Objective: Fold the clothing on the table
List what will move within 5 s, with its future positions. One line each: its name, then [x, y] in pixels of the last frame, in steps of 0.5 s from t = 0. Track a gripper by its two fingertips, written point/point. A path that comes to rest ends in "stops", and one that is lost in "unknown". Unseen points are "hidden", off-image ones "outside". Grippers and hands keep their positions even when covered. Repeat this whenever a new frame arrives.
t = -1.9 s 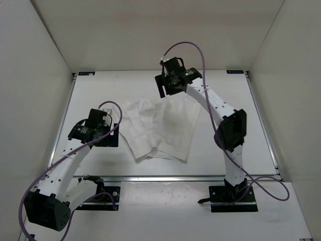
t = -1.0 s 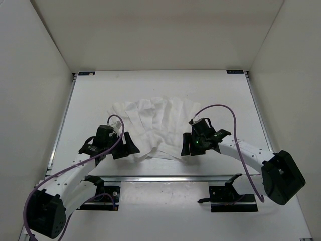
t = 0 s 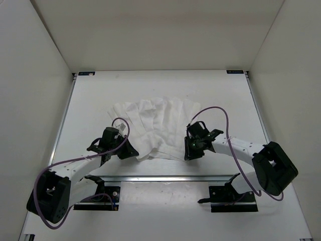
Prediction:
white pleated skirt: [159, 127] [160, 128] [162, 129] [161, 119] [158, 107] [162, 93] [160, 98] [163, 126] [163, 136] [163, 132] [163, 121]
robot's left gripper: [138, 154]/[138, 154] [132, 92]/[132, 92] [136, 144]/[136, 144] [136, 121]/[136, 121] [128, 87]/[128, 87] [135, 71]/[135, 71] [133, 101]/[133, 101] [136, 148]/[136, 148] [132, 160]/[132, 160] [135, 133]/[135, 133] [136, 118]/[136, 118]
robot's right gripper: [185, 158]/[189, 158] [191, 91]/[193, 92] [197, 138]/[198, 138] [192, 118]/[193, 119] [198, 93]/[200, 93] [189, 69]/[190, 69] [194, 98]/[195, 98] [195, 150]/[197, 150] [199, 163]/[201, 164] [203, 138]/[205, 139] [199, 116]/[200, 116]

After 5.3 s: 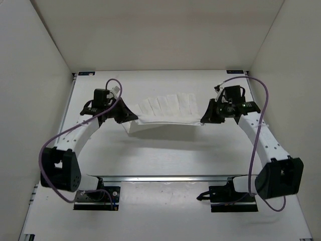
white pleated skirt: [163, 113] [167, 131] [160, 121] [159, 121] [159, 120] [160, 120] [163, 119] [163, 118] [158, 121] [156, 123] [156, 123]
robot's left gripper: [137, 117]/[137, 117] [134, 139]/[134, 139] [135, 118]/[135, 118] [126, 119]/[133, 113] [127, 145]/[136, 138] [129, 140]/[135, 135] [141, 137]/[141, 137] [147, 135]/[147, 135] [144, 137]/[144, 137] [141, 141]/[144, 137] [134, 141]/[136, 138]
robot's right gripper: [202, 121]/[204, 121] [205, 143]/[207, 143] [193, 105]/[194, 106] [192, 107]/[202, 111] [189, 117]/[198, 123] [192, 115]/[196, 120] [204, 114]/[205, 115] [166, 101]/[167, 101] [148, 133]/[149, 132] [144, 124]/[150, 120] [158, 110]/[159, 110]

